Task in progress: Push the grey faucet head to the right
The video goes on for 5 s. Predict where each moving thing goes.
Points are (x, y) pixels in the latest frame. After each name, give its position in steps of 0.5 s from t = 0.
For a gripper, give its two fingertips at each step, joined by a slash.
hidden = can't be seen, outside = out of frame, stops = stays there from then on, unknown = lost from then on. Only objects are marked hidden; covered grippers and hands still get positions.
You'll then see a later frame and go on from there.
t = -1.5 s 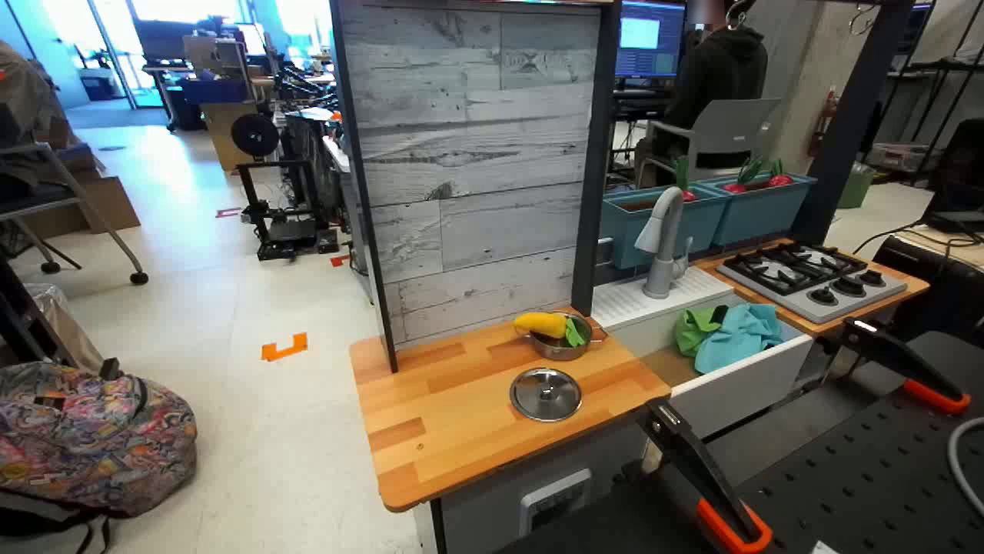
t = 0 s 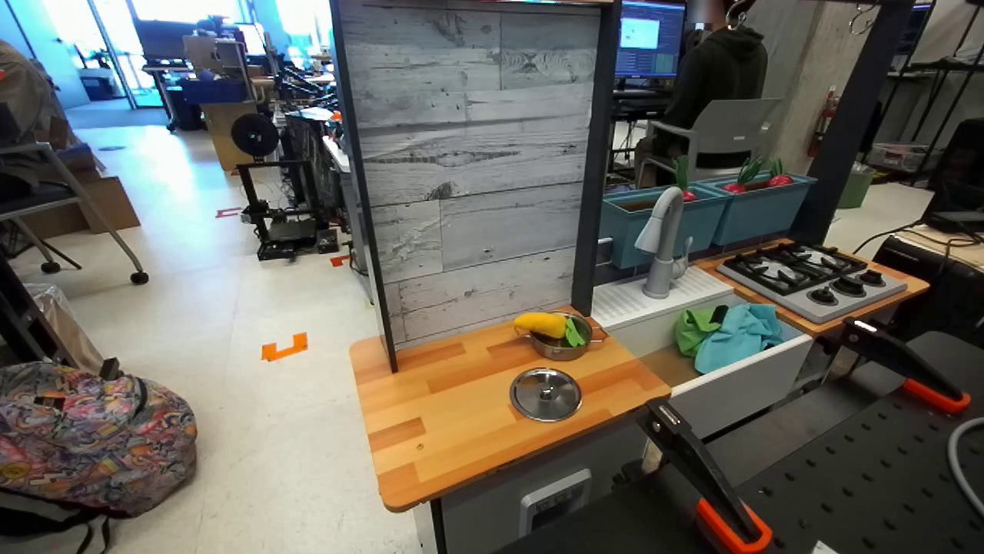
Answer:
gripper: (982, 3)/outside (866, 65)/(815, 39) (805, 119)/(745, 103) (754, 163)/(696, 145) (709, 189)/(656, 167) (704, 220)/(652, 200) (703, 218)/(650, 198) (701, 219)/(649, 195) (703, 229)/(653, 205) (677, 235)/(650, 223) (669, 233)/(652, 226)

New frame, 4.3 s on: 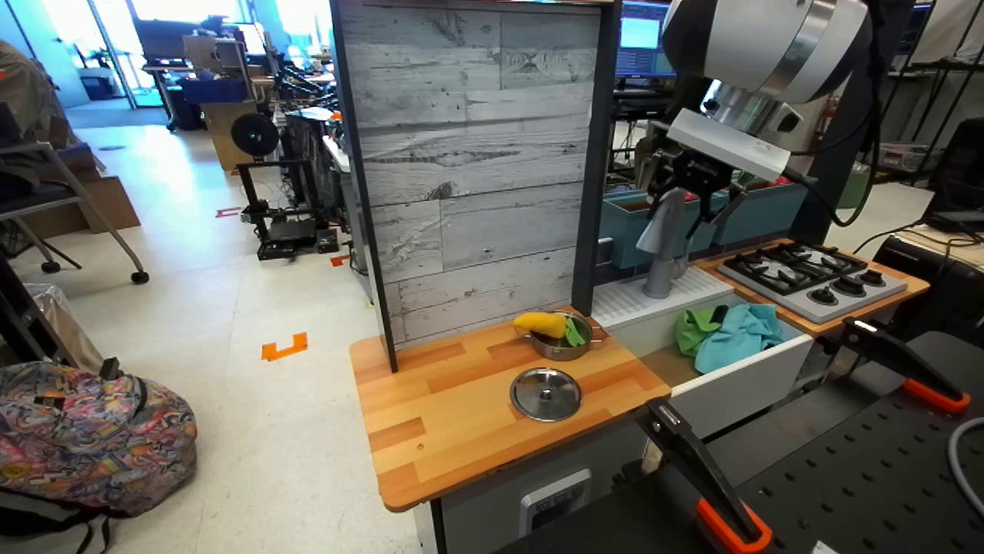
gripper: (687, 237)/(650, 220) (668, 233)/(652, 225) (671, 234)/(654, 227) (682, 234)/(665, 228) (689, 235)/(672, 229) (718, 242)/(676, 228) (732, 245)/(679, 226) (735, 245)/(681, 226) (811, 232)/(752, 213) (860, 222)/(797, 204) (791, 220)/(731, 196)

